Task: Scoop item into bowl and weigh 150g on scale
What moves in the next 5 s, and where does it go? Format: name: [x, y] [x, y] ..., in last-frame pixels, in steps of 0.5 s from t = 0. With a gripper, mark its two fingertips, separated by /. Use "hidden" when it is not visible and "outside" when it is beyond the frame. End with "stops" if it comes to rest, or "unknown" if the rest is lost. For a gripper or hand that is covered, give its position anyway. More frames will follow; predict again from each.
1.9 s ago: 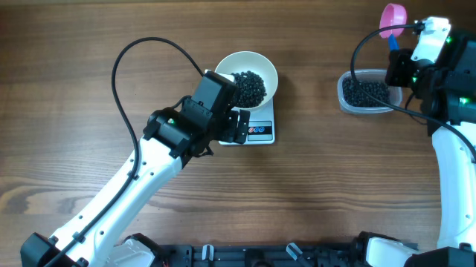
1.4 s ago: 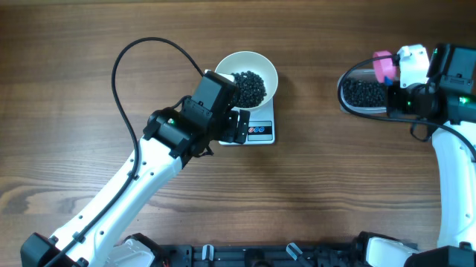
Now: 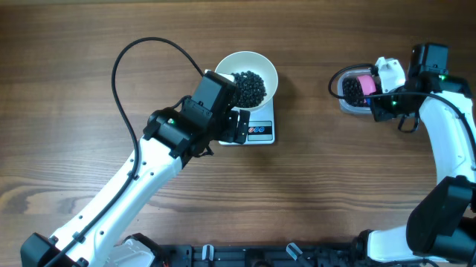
pink scoop with blue handle: [367, 89] [363, 90] [360, 91] [358, 94] [360, 94] [363, 93] [368, 90] [376, 85] [370, 65] [318, 51] [259, 56]
right gripper: [373, 99]/[371, 104] [369, 102]/[367, 106] [366, 104]/[365, 109] [365, 106]/[363, 111] [369, 106]/[366, 111] [374, 104]/[371, 110] [381, 102]/[378, 108] [391, 100]/[387, 105] [389, 83]/[385, 88] [343, 68]/[339, 74] [285, 70]/[282, 75]

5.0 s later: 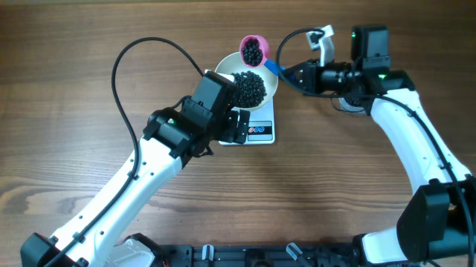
pink scoop with blue handle: [259, 56] [254, 59] [253, 55] [255, 52] [256, 42] [255, 21] [381, 25] [395, 76] [386, 86] [370, 89] [361, 93]
right gripper: [285, 70]/[282, 75] [276, 74]/[273, 79] [276, 72]/[274, 76] [279, 70]/[277, 74] [281, 60]/[278, 65] [277, 45]/[274, 50] [388, 50]/[385, 56] [399, 88]/[396, 92] [389, 96]/[388, 100] [373, 99]/[372, 104] [367, 105]/[366, 110]

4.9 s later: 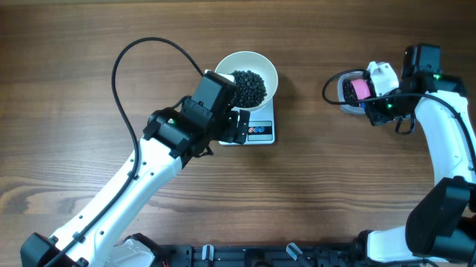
pink scoop with blue handle: [361, 93] [361, 95] [359, 96] [359, 96] [361, 96] [369, 89] [378, 82] [378, 73] [344, 55] [280, 57] [266, 66]
right gripper: [367, 105]/[365, 109] [369, 107]/[367, 112] [368, 108]/[365, 113] [368, 108]/[365, 113] [372, 107]/[368, 112] [382, 103]/[378, 108] [392, 98]/[388, 104] [394, 91]/[391, 97] [366, 74]/[363, 80] [305, 73]/[302, 79] [290, 79]/[287, 84]

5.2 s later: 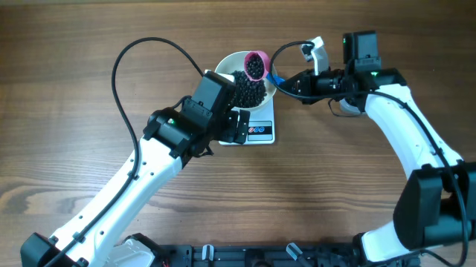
pink scoop with blue handle: [260, 69] [263, 61] [256, 65] [259, 61] [256, 62] [258, 59] [259, 60] [258, 58] [253, 58] [262, 46] [321, 41]
right gripper: [283, 81]/[280, 86] [285, 78]/[282, 83] [278, 79]/[275, 84] [280, 77]/[277, 82] [278, 79]/[275, 83] [281, 76]/[278, 80] [281, 76]/[278, 81] [280, 75]/[277, 79] [277, 75]/[274, 79] [285, 65]/[282, 70] [334, 59]/[331, 64]

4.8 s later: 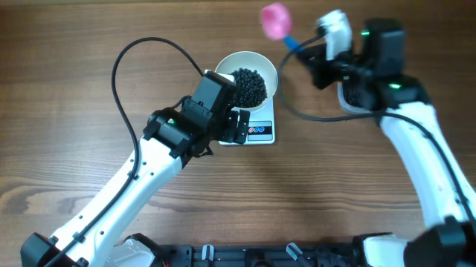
pink scoop with blue handle: [279, 26] [385, 63] [383, 64] [381, 66] [378, 69] [370, 83] [363, 90] [357, 90] [357, 84] [362, 72] [367, 59]
right gripper: [299, 49]/[296, 54] [386, 73]/[384, 78] [384, 76]/[382, 81] [382, 79]/[380, 84] [379, 84]/[377, 89] [372, 97]/[371, 101] [366, 105]/[364, 110] [360, 108]/[358, 114] [361, 104]/[358, 109] [368, 95]/[365, 100] [375, 85]/[371, 91]

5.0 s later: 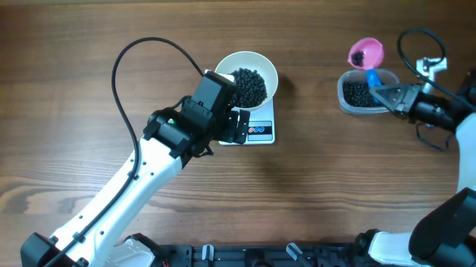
pink scoop with blue handle: [367, 59] [296, 51] [260, 58] [255, 60] [257, 60] [261, 61] [259, 64] [260, 64] [259, 63] [266, 54] [271, 48]
right gripper: [375, 85]/[371, 91] [310, 78]/[307, 84] [279, 83]/[276, 88] [275, 85]/[272, 90] [277, 85]/[274, 90] [280, 85]/[277, 90] [279, 87]/[276, 92] [280, 88]/[277, 93] [277, 87]/[274, 92] [282, 79]/[278, 84] [286, 75]/[282, 80]

